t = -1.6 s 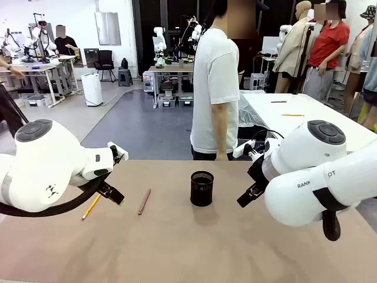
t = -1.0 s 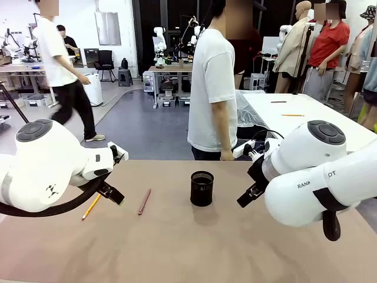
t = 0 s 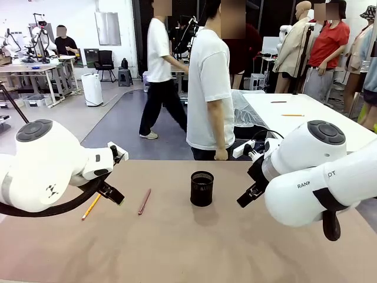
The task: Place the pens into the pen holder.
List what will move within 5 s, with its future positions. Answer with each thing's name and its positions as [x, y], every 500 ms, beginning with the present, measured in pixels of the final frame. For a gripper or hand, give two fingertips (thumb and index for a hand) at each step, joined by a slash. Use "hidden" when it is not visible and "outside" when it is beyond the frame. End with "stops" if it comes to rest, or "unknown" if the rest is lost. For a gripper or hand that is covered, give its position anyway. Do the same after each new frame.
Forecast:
hand on the left: [227, 159]/[224, 162] [229, 158]/[226, 160] [231, 157]/[228, 159] [233, 156]/[229, 159] [233, 156]/[229, 159] [233, 154]/[230, 157] [235, 156]/[231, 158] stops
robot's left gripper: [121, 203]/[102, 191] [121, 203]/[102, 191] [128, 207]/[112, 194] [112, 173]/[99, 162] [91, 157]/[80, 145] [72, 141]/[60, 129] [68, 131]/[55, 119] [69, 131]/[57, 120] [68, 128]/[59, 119] [69, 131]/[62, 121] [68, 131]/[60, 122]
robot's right gripper: [259, 190]/[240, 204] [259, 190]/[240, 204] [241, 194]/[222, 206] [247, 170]/[231, 180] [265, 142]/[253, 150] [280, 123]/[270, 130] [289, 119]/[279, 124] [286, 121]/[277, 127] [287, 123]/[281, 132] [288, 117]/[283, 125] [288, 117]/[282, 125]

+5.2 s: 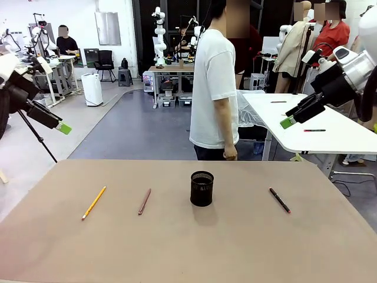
brownish pink pen: [279, 102] [279, 102] [279, 102] [279, 102] [277, 102] [275, 99] [263, 97] [263, 103] [261, 110] [260, 115] [260, 110]
yellow pencil: [292, 115] [292, 115] [292, 115] [292, 115] [292, 115] [292, 115] [292, 115] [292, 115] [292, 115] [291, 115] [276, 110]
hand on the left: [237, 157]/[233, 160] [236, 157]/[233, 160] [234, 158]/[230, 160] [225, 158]/[221, 160] [219, 158]/[214, 160] [249, 140]/[246, 144] [262, 100]/[259, 105] [262, 105]/[259, 108] [260, 111]/[257, 115] [259, 116]/[257, 121] [259, 112]/[258, 116]
hand on the right: outside outside outside [261, 96]/[267, 94] [268, 101]/[274, 100] [266, 99]/[270, 99] [251, 94]/[254, 98] [251, 99]/[254, 103] [277, 107]/[281, 108] [284, 113]/[290, 113] [272, 108]/[277, 109]
robot's left gripper: [68, 131]/[61, 122] [68, 131]/[61, 122] [68, 131]/[61, 122] [79, 134]/[66, 125] [116, 169]/[97, 162] [134, 184]/[114, 176] [133, 181]/[112, 174] [146, 191]/[124, 185] [157, 199]/[136, 194] stops

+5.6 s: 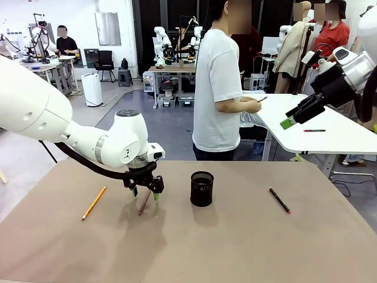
dusty pink pen: [144, 202] [144, 202] [143, 201] [154, 182] [166, 162] [174, 146] [174, 147] [176, 148] [189, 146] [192, 142] [171, 130]
brownish pink pen: [260, 101] [259, 101] hidden hidden [247, 98] [242, 96] [243, 98] [236, 105] [214, 118] [195, 137] [193, 163]
yellow pencil: [253, 101] [259, 103] hidden hidden [246, 98] [242, 98] [242, 100] [234, 103] [218, 117] [216, 122] [222, 123]
black pen with pink end: [315, 130] [315, 130] [315, 130] [283, 113] [254, 103] [244, 107] [244, 103] [237, 106] [220, 116] [218, 121] [222, 123]
hand on the left: [260, 103]/[259, 107] [262, 104]/[260, 108] [302, 126]/[305, 128] [281, 114]/[284, 118] [256, 103]/[256, 109] [245, 106]/[245, 113] [248, 102]/[246, 108] [239, 105]/[239, 109] [211, 114]/[211, 118] [187, 125]/[188, 130] [187, 153]/[191, 156]
hand on the right: [253, 99]/[257, 101] [253, 99]/[256, 102] outside outside [246, 96]/[248, 99] [244, 96]/[245, 100] [243, 98]/[245, 101] [233, 103]/[237, 107] [217, 115]/[217, 121] [215, 121]/[214, 127] [220, 123]/[218, 129]
robot's left gripper: [157, 199]/[138, 196] [152, 200]/[143, 198] [148, 200]/[145, 199] [156, 186]/[154, 186] [173, 155]/[171, 155] [183, 136]/[182, 136] [177, 143]/[177, 142] [178, 144]/[178, 143] [193, 146]/[193, 145] [196, 138]/[196, 136] [175, 128]/[175, 126]

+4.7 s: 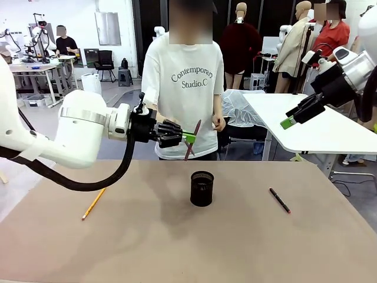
dusty pink pen: [193, 140] [157, 123] [131, 119] stops
brownish pink pen: [187, 145] [197, 176] [199, 185] stops
yellow pencil: [217, 123] [224, 123] [227, 123] [212, 123] [205, 140] [200, 166] [197, 182] stops
black pen with pink end: [219, 123] [225, 123] [228, 123] [216, 123] [220, 126] [224, 126] [221, 128] [206, 133] [197, 176] [199, 186] [199, 186]
hand on the left: [178, 129]/[180, 136] [193, 169]/[199, 169] [191, 136]/[196, 138] [210, 118]/[211, 122] [202, 126]/[203, 128] [197, 137]/[200, 135] [196, 139]/[199, 137] [203, 129]/[201, 133] [188, 155]/[193, 155] [185, 134]/[189, 133] [178, 156]/[175, 160]
hand on the right: [216, 123]/[214, 129] [223, 123]/[221, 129] [226, 123]/[223, 129] [215, 121]/[211, 129] [219, 125]/[216, 132] [223, 127]/[220, 133] [223, 129]/[222, 137] [219, 134]/[221, 146] [234, 154]/[238, 159] [236, 153]/[238, 159] [239, 157]/[241, 161]
robot's left gripper: [195, 138]/[195, 136] [158, 121]/[157, 119] [133, 117]/[133, 115] stops

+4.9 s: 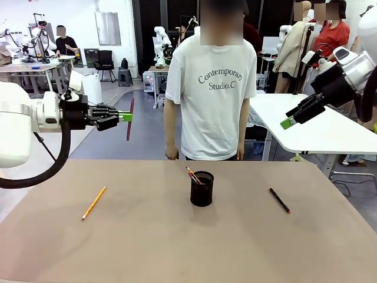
dusty pink pen: [130, 119] [130, 119] [130, 119] [160, 129] [186, 144] [195, 146] [195, 147] [203, 155] [208, 166] [208, 178] [207, 183]
robot's left gripper: [132, 117]/[132, 116] [132, 117]/[132, 116] [133, 117]/[133, 115] [162, 127]/[162, 125] [188, 143]/[187, 141] [197, 144]/[196, 143] [196, 145]/[195, 143] [206, 154]/[205, 152] [210, 163]/[210, 161] [211, 164]/[208, 159] [210, 168]/[205, 156]

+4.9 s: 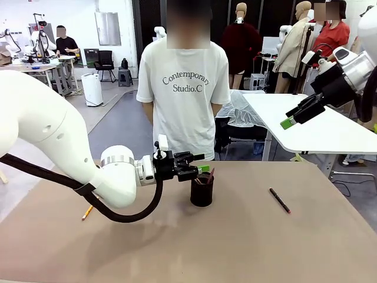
robot's left gripper: [210, 168]/[206, 157] [209, 170]/[204, 156] [209, 171]/[204, 156] [208, 171]/[204, 157] [186, 156]/[183, 142] [159, 149]/[157, 136] [129, 148]/[125, 136] [117, 161]/[111, 149] [117, 160]/[111, 148] [109, 167]/[101, 155] [100, 183]/[83, 176]

